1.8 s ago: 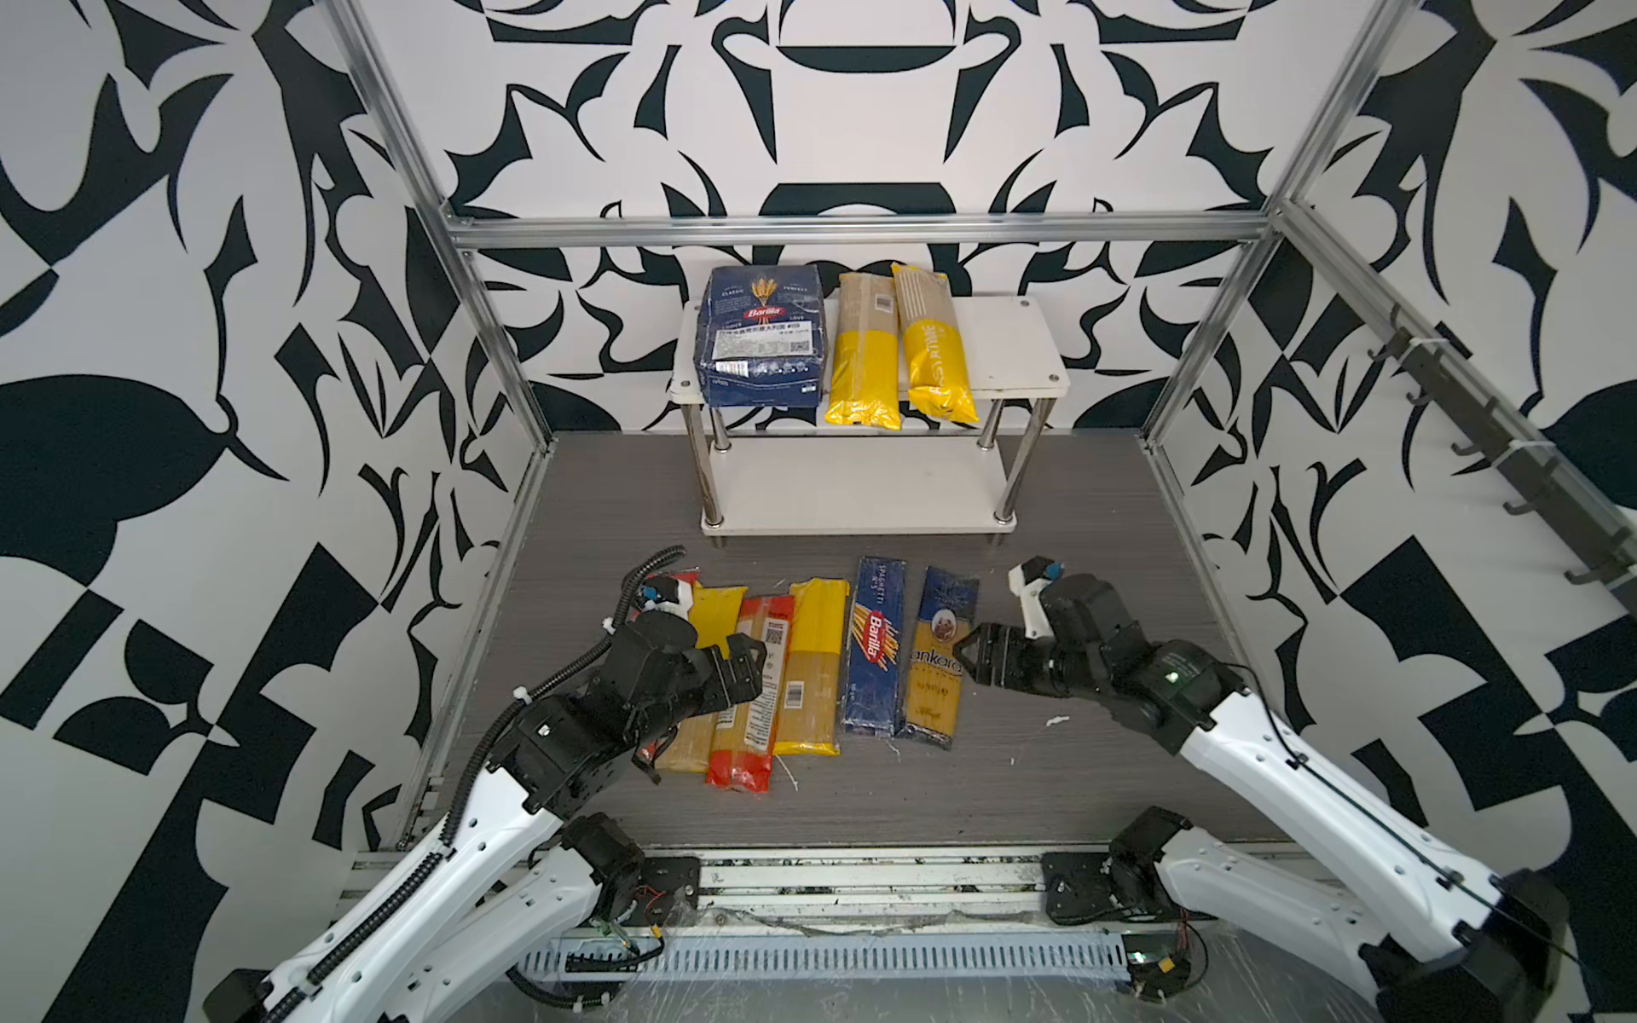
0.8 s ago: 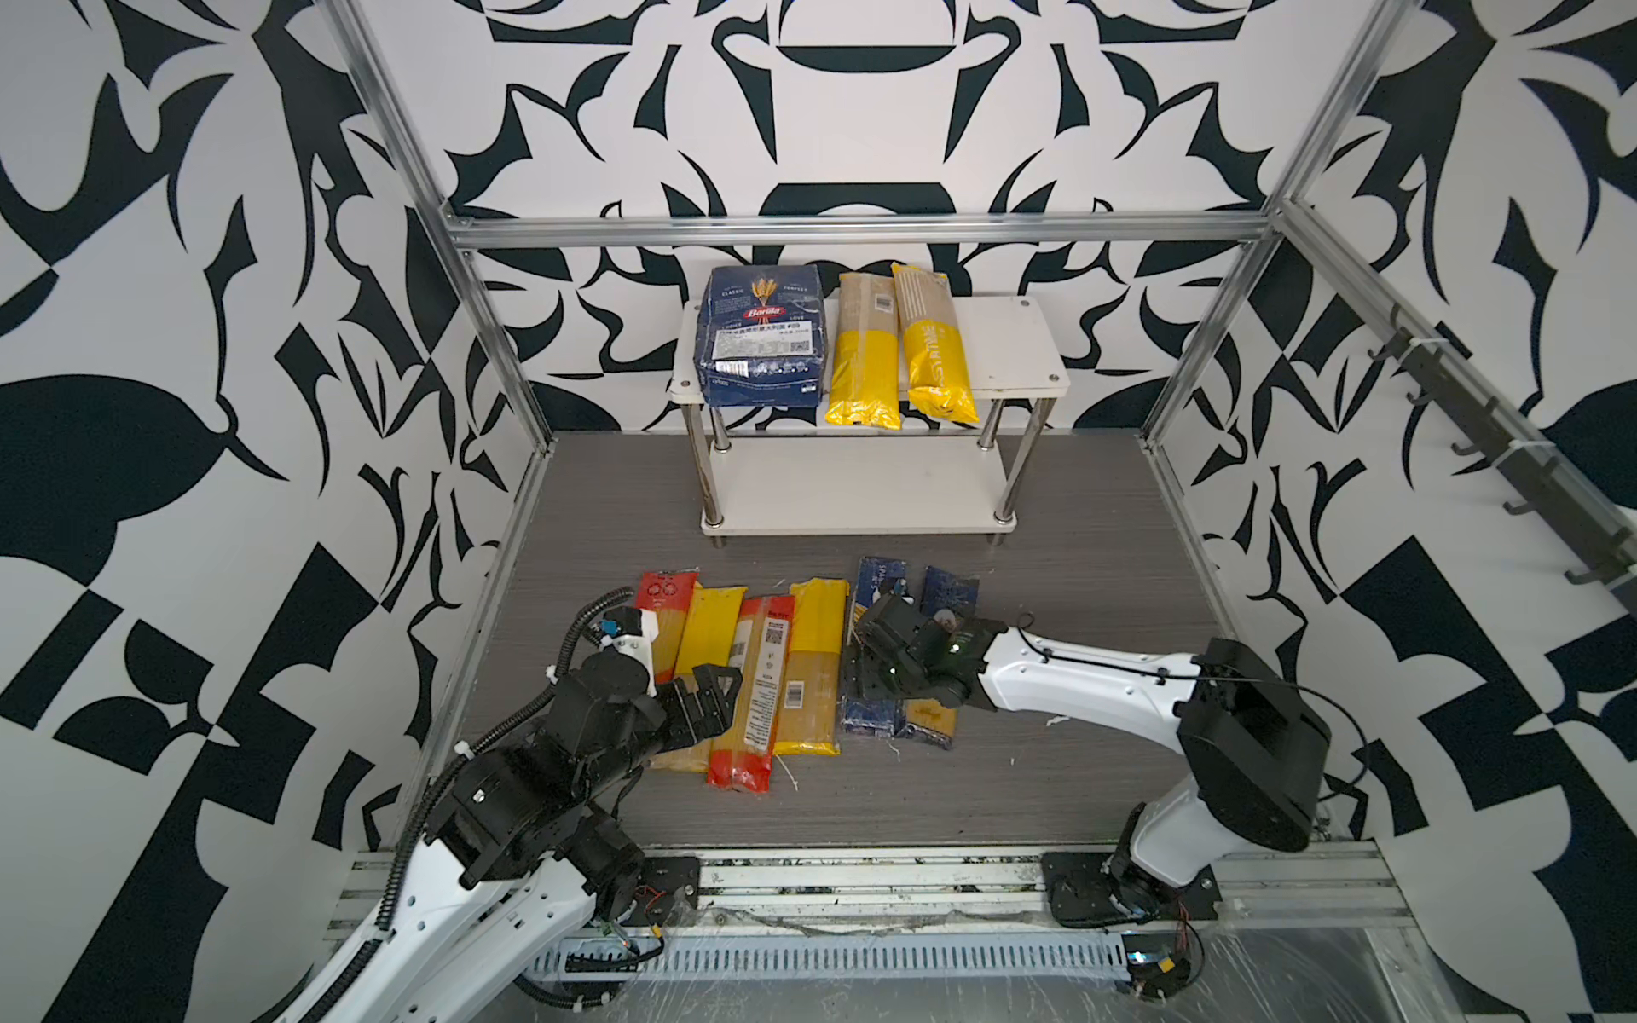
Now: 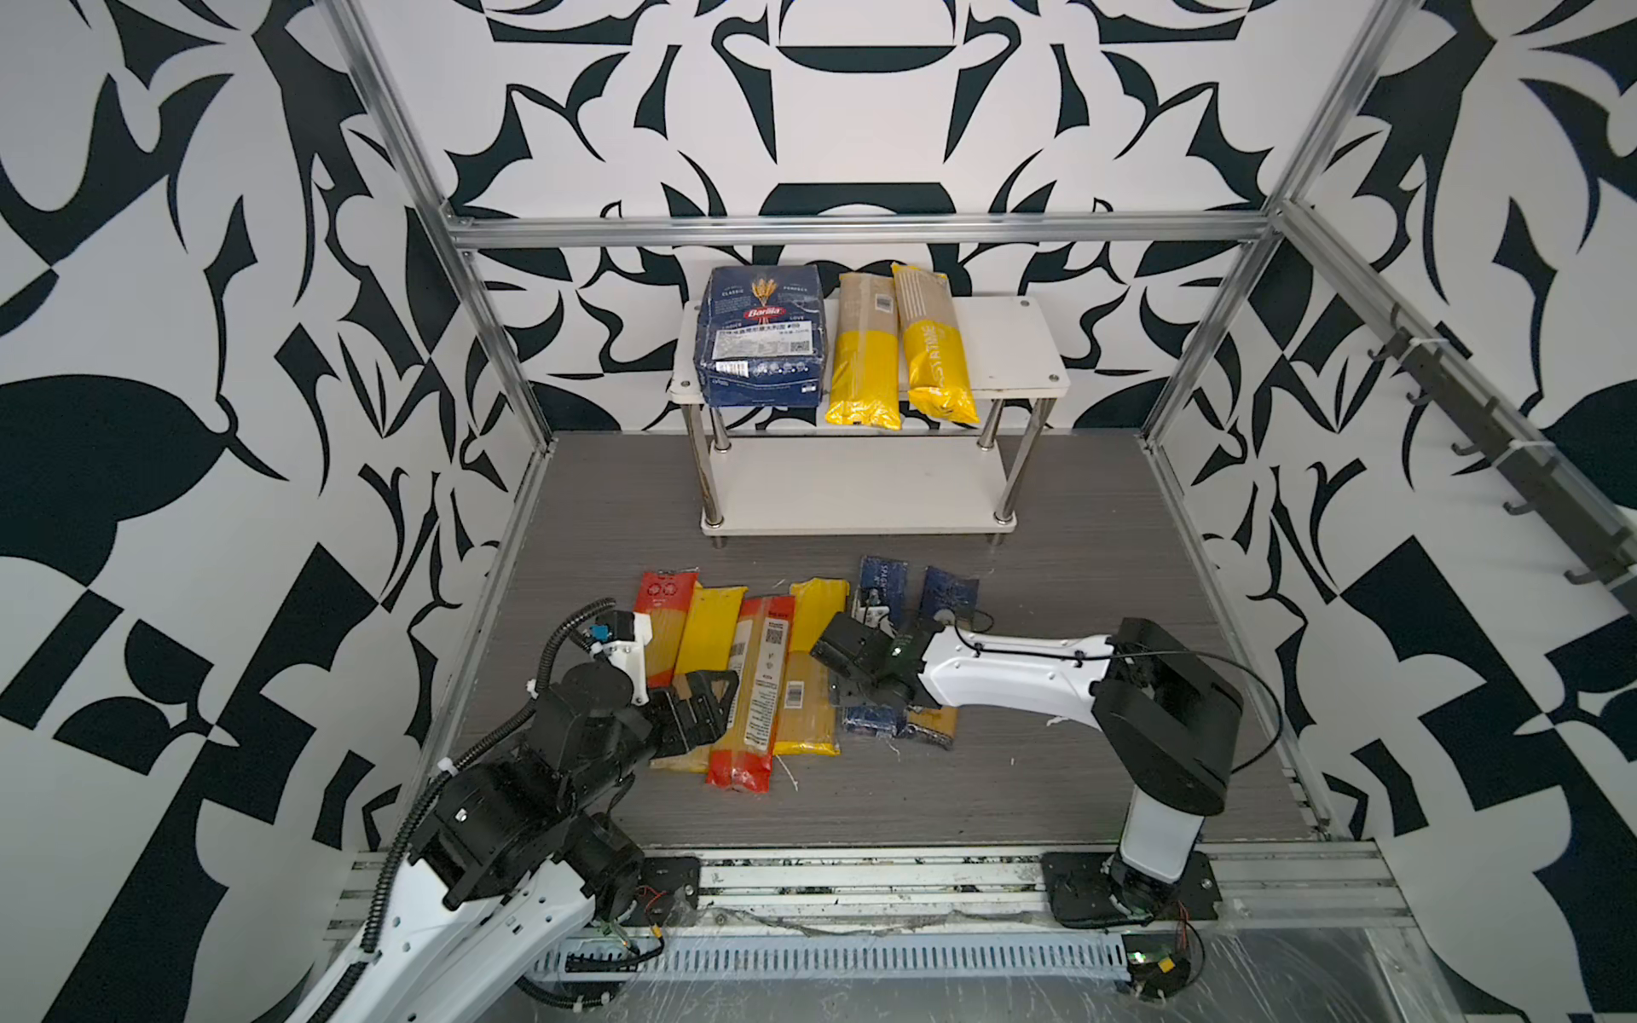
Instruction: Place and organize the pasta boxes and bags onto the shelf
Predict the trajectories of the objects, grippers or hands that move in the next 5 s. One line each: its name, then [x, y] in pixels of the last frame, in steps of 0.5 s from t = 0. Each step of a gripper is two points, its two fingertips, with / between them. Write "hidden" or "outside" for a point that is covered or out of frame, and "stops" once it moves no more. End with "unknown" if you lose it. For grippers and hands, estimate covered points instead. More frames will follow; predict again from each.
blue Barilla spaghetti box: [875, 644] [885, 650] [888, 655] [890, 661] [893, 668] [893, 668] [895, 665] [888, 668] [925, 647] [994, 605] [1030, 509]
robot's left gripper: [674, 691]/[738, 679] [674, 691]/[737, 680] [674, 691]/[737, 680] [672, 692]/[735, 680] [668, 692]/[732, 680] [667, 693]/[732, 680] [670, 693]/[736, 680] [672, 681]/[738, 666] [690, 647]/[758, 632] [723, 610]/[792, 598] [742, 591]/[810, 581]
robot's right gripper: [846, 679]/[899, 676] [853, 686]/[909, 683] [853, 693]/[910, 691] [874, 730]/[933, 727] [863, 747]/[929, 743] [863, 737]/[925, 737] [882, 732]/[911, 733] [880, 728]/[904, 732] [919, 710]/[941, 717] [991, 682]/[1014, 688] [1015, 609]/[1042, 611]

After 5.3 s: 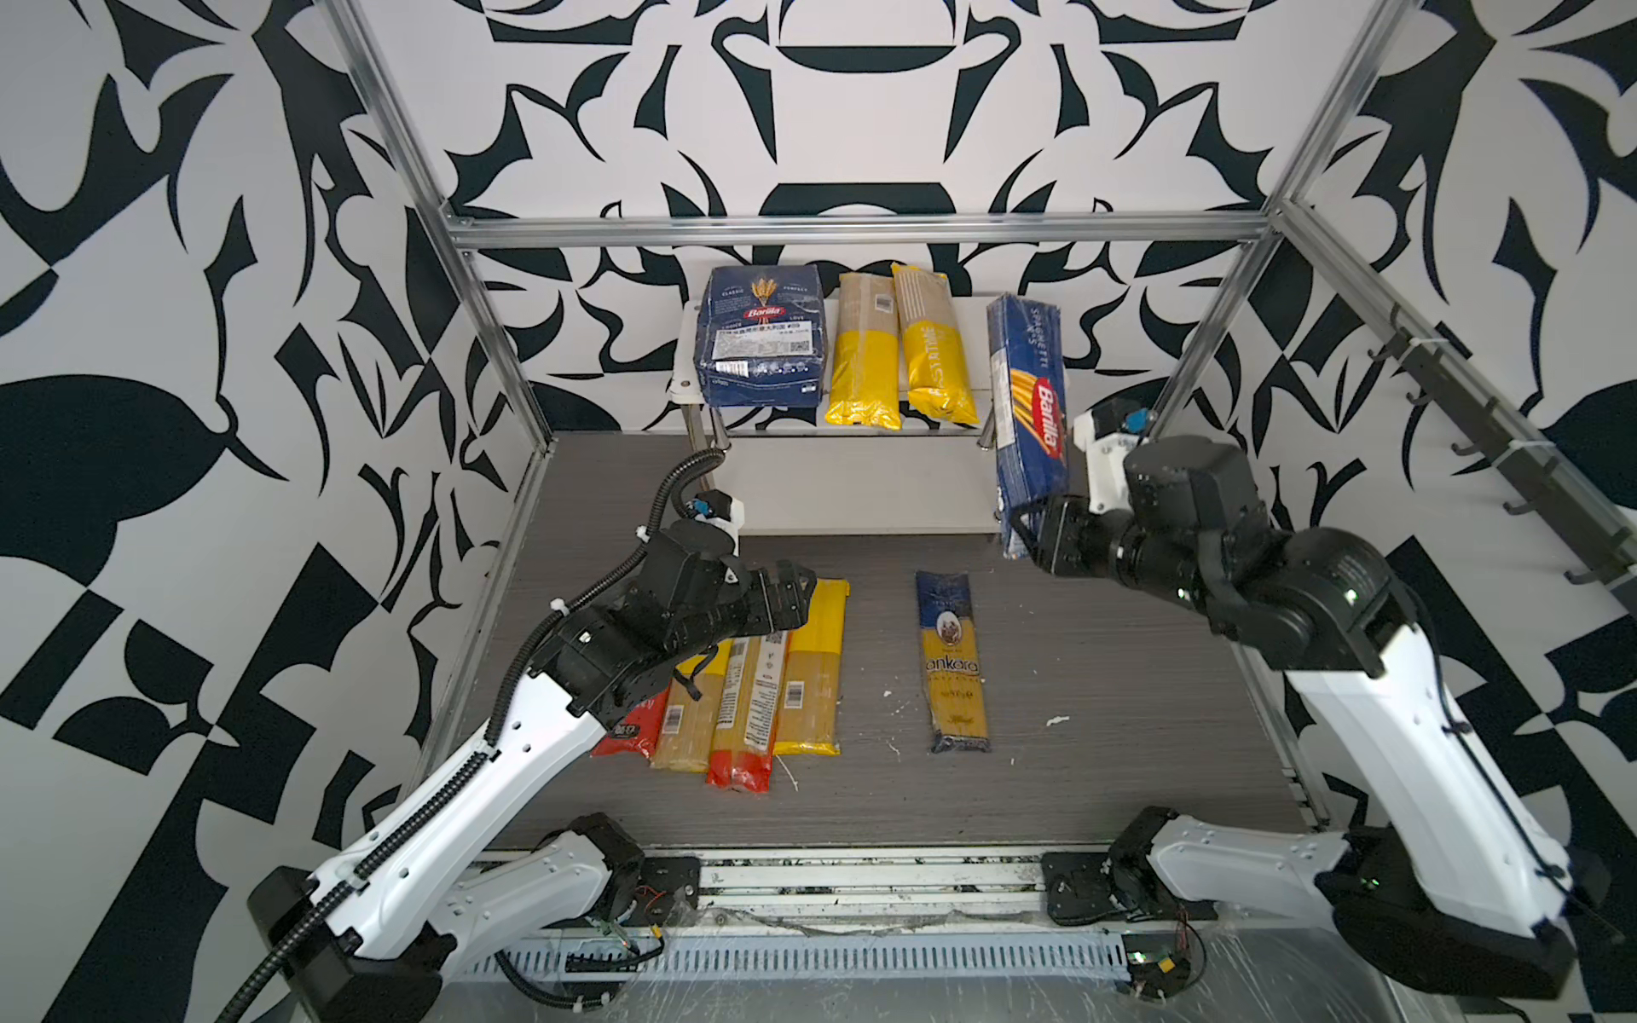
blue Barilla spaghetti box: [1028, 425] [1032, 378] [1039, 335] [1010, 345] stops
robot's left gripper: [746, 585]/[815, 579] [732, 568]/[802, 562] [730, 566]/[799, 558] [726, 561]/[796, 552] [713, 565]/[782, 555] [696, 616]/[761, 598] [689, 669]/[748, 642] [699, 673]/[759, 647] [711, 664]/[772, 646] [705, 668]/[767, 653] [688, 691]/[749, 672]
robot's right gripper: [1013, 514]/[1043, 516] [1017, 421]/[1043, 430] [1015, 387]/[1038, 399] [997, 358]/[1037, 379] [1019, 334]/[1067, 358] [1043, 470]/[1089, 493] [1006, 616]/[1052, 637] [979, 662]/[1026, 682] [938, 655]/[988, 670] [886, 650]/[938, 659] [897, 647]/[953, 653]

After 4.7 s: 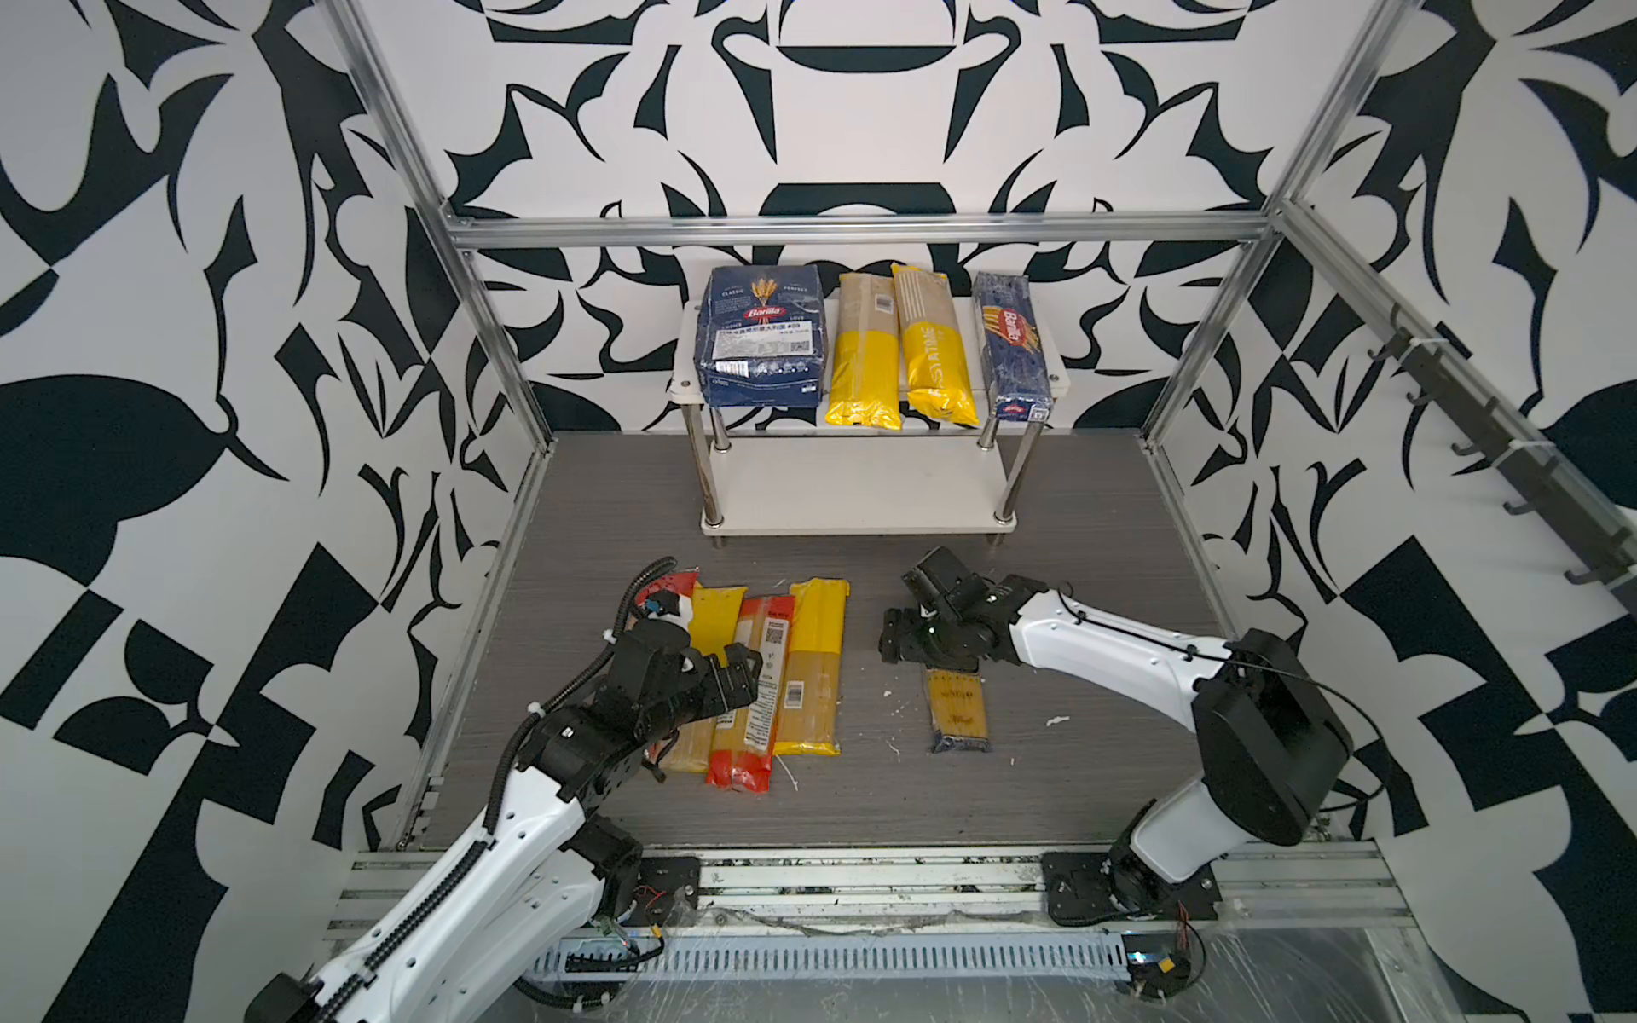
blue and gold spaghetti bag: [952, 660] [952, 660] [952, 660] [952, 660] [952, 660] [952, 660] [945, 656] [915, 666] [885, 657] [864, 634] [836, 593]
robot's left gripper: [698, 675]/[760, 659] [692, 688]/[755, 668] [767, 643]/[830, 628] [818, 627]/[882, 619] [776, 640]/[842, 633] [742, 651]/[810, 644] [721, 649]/[791, 642] [704, 651]/[774, 643] [689, 651]/[760, 638] [675, 646]/[747, 631] [665, 641]/[738, 624]
robot's right gripper: [883, 645]/[936, 653] [917, 658]/[974, 663] [944, 688]/[1004, 689] [963, 720]/[1023, 725] [936, 719]/[993, 728] [930, 715]/[980, 718] [930, 710]/[957, 712] [903, 720]/[927, 725] [881, 703]/[902, 709] [860, 675]/[877, 685] [835, 638]/[851, 648]

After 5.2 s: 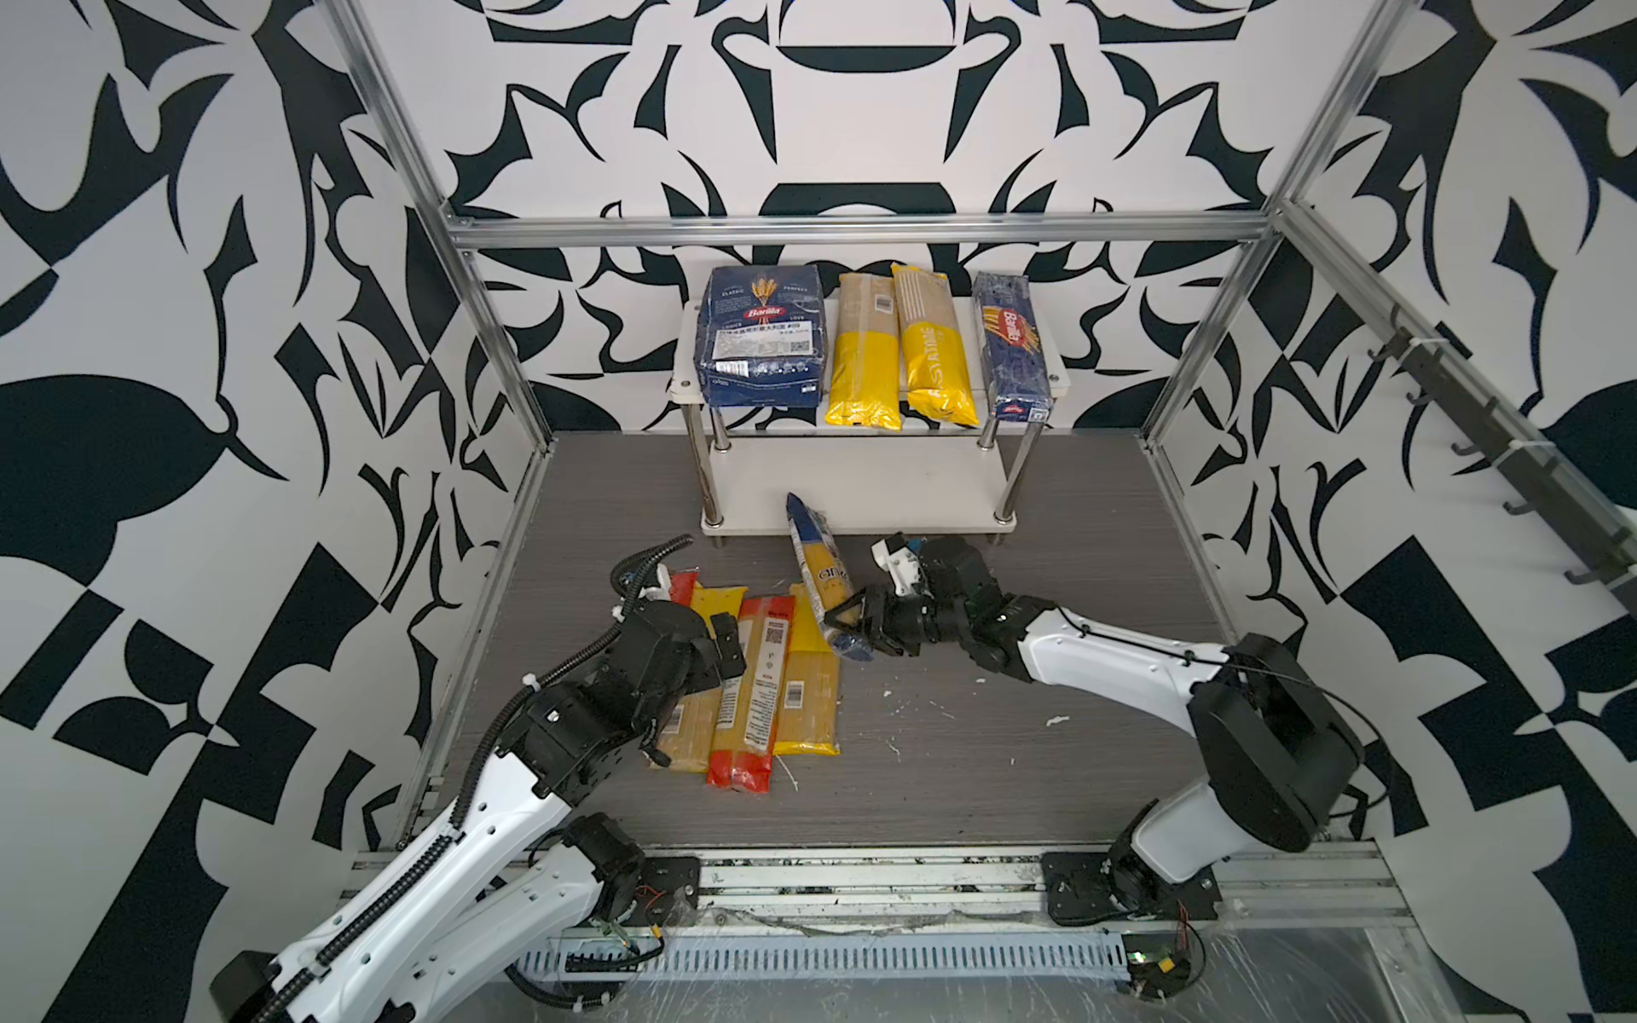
blue and gold spaghetti bag: [826, 575] [808, 506] [773, 482] [748, 476] stops
yellow spaghetti bag with barcode: [811, 668] [811, 668] [811, 668] [811, 668] [811, 668] [811, 668] [811, 668] [811, 668] [798, 664] [760, 655] [817, 672]
red spaghetti bag with white label: [752, 691] [752, 691] [752, 691] [752, 691] [752, 691] [752, 691] [752, 691] [752, 691] [742, 689] [714, 685] [718, 688]
red-ended spaghetti bag: [647, 662] [647, 662] [647, 662] [647, 662] [647, 662] [647, 662] [647, 662] [647, 662] [639, 660] [614, 652] [614, 652]
robot's left gripper: [661, 640]/[734, 622] [654, 640]/[726, 622] [651, 644]/[724, 626] [641, 648]/[713, 629] [638, 653]/[710, 633] [648, 659]/[717, 636] [657, 669]/[721, 642] [678, 677]/[739, 649] [677, 678]/[738, 650] [669, 688]/[729, 662] [674, 692]/[735, 665]
robot's right gripper: [828, 617]/[843, 626] [802, 547]/[818, 555] [759, 516]/[774, 524] [732, 510]/[753, 521] [729, 483]/[757, 497] [748, 558]/[778, 570] [782, 646]/[820, 646] [823, 709]/[862, 709] [787, 703]/[823, 705] [764, 692]/[772, 693] [830, 709]/[838, 711]

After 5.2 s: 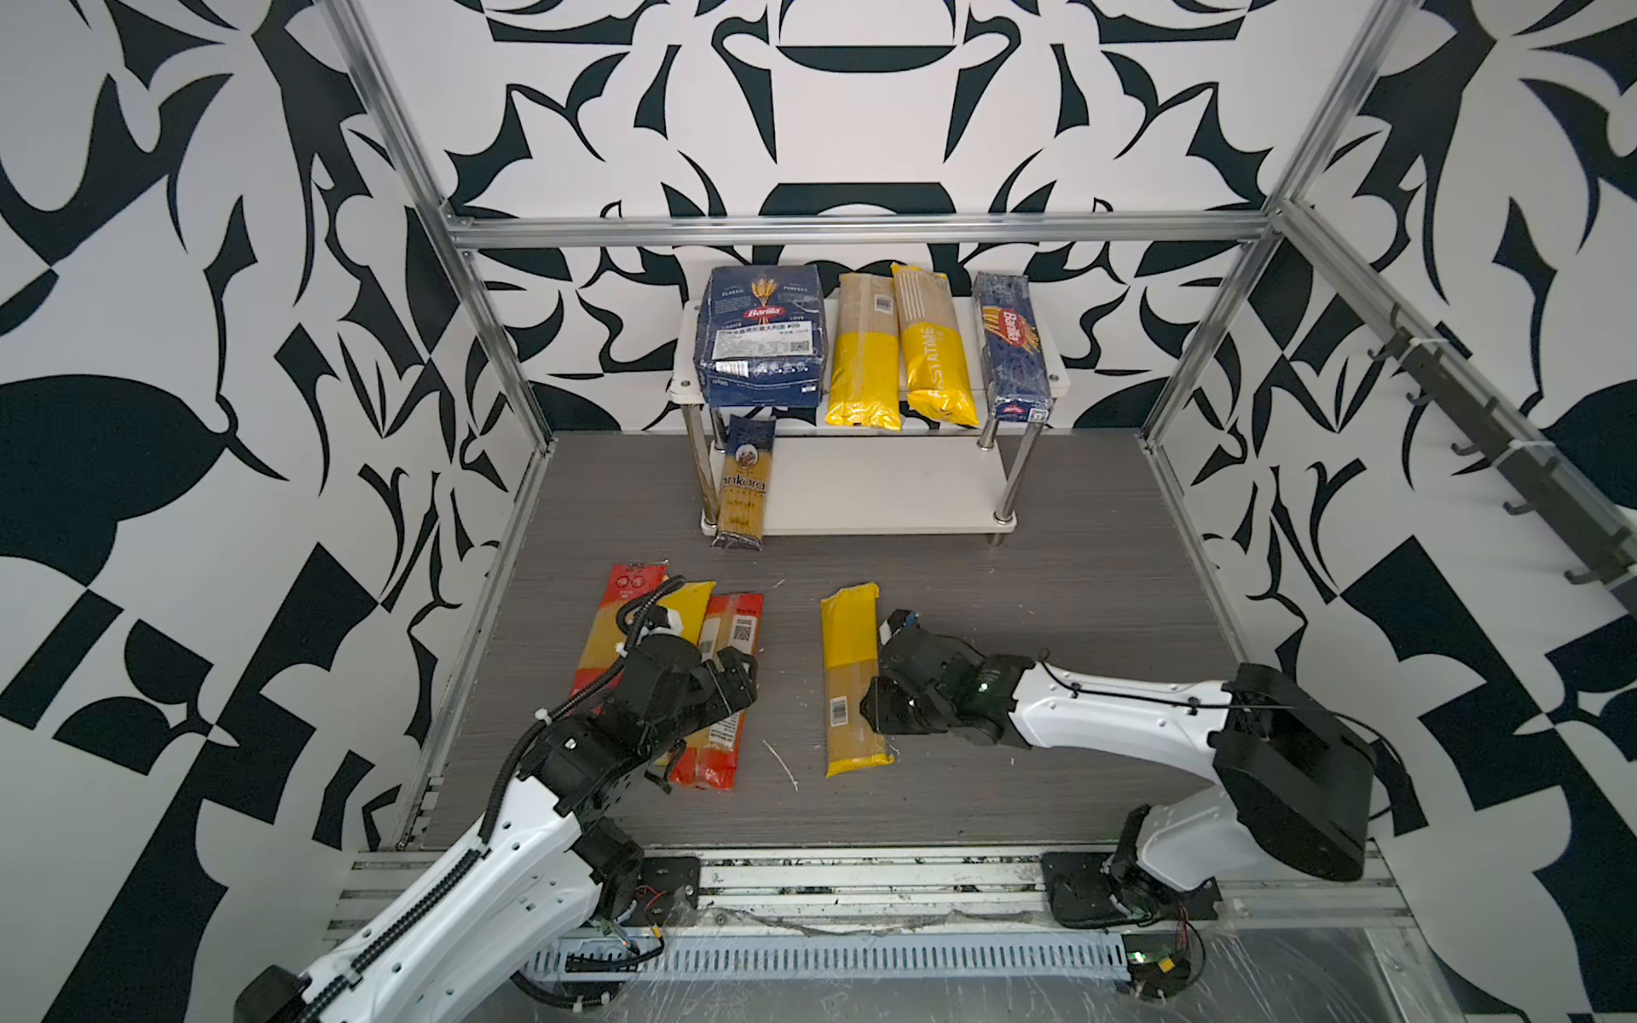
yellow spaghetti bag with barcode: [854, 678] [859, 680] [859, 680] [869, 683] [876, 680] [872, 655] [862, 628] [845, 580] [827, 520] [808, 490] [794, 478]
robot's left gripper: [697, 688]/[754, 662] [688, 686]/[745, 659] [670, 695]/[729, 668] [662, 696]/[722, 669] [665, 675]/[728, 649] [670, 656]/[736, 630] [667, 645]/[735, 622] [665, 644]/[733, 621] [670, 640]/[740, 619] [665, 634]/[734, 612] [651, 633]/[719, 610]
robot's right gripper: [862, 708]/[880, 708] [848, 724]/[909, 716] [831, 735]/[897, 723] [850, 730]/[877, 726] [871, 725]/[895, 727] [875, 684]/[897, 689] [857, 667]/[876, 674] [840, 610]/[858, 618] [816, 537]/[834, 544] [796, 513]/[814, 519] [772, 502]/[801, 511]

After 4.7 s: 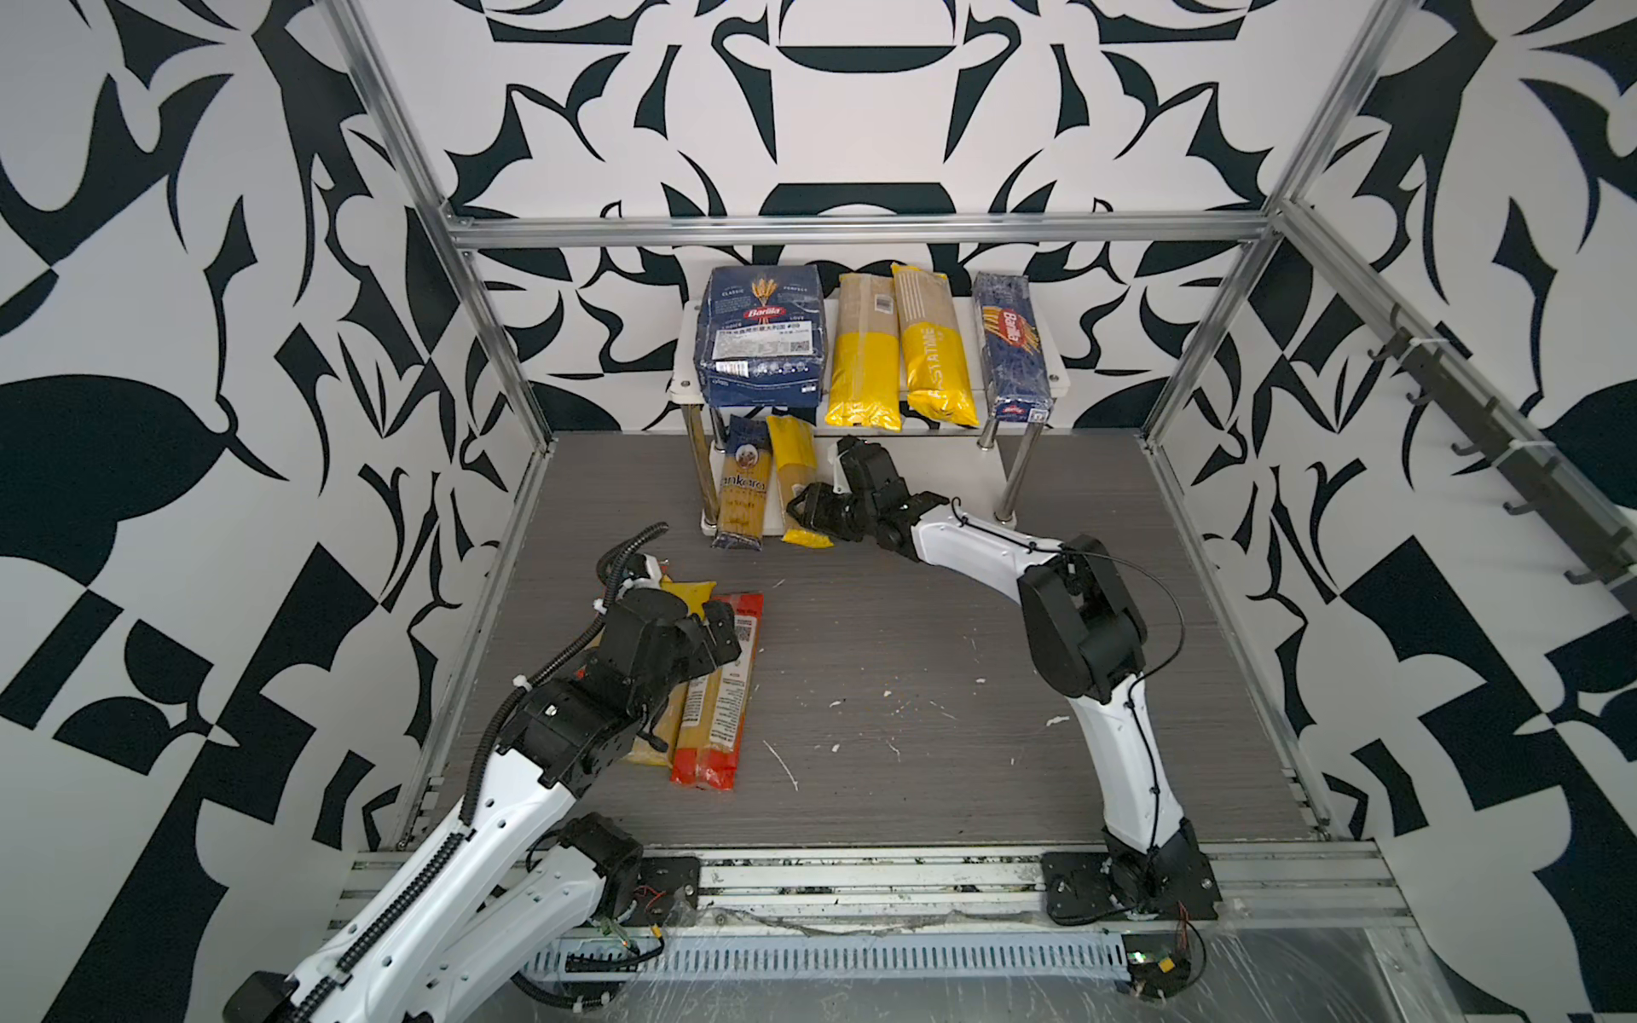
red spaghetti bag with white label: [719, 688] [719, 688] [719, 688] [719, 688] [720, 688] [733, 683] [762, 669] stops
robot's left gripper: [661, 633]/[730, 610] [647, 639]/[715, 616] [647, 656]/[714, 630] [662, 694]/[724, 662] [676, 718]/[734, 680] [694, 722]/[750, 685] [757, 697]/[814, 667] [701, 689]/[761, 657] [646, 721]/[707, 685] stops
robot's right gripper: [786, 507]/[807, 514] [774, 498]/[805, 508] [785, 521]/[818, 529] [782, 643]/[820, 639] [826, 683]/[864, 676] [851, 693]/[889, 686] [868, 700]/[911, 693] [843, 717]/[889, 704] [769, 727]/[818, 708] [749, 738]/[797, 711] [771, 724]/[787, 716]

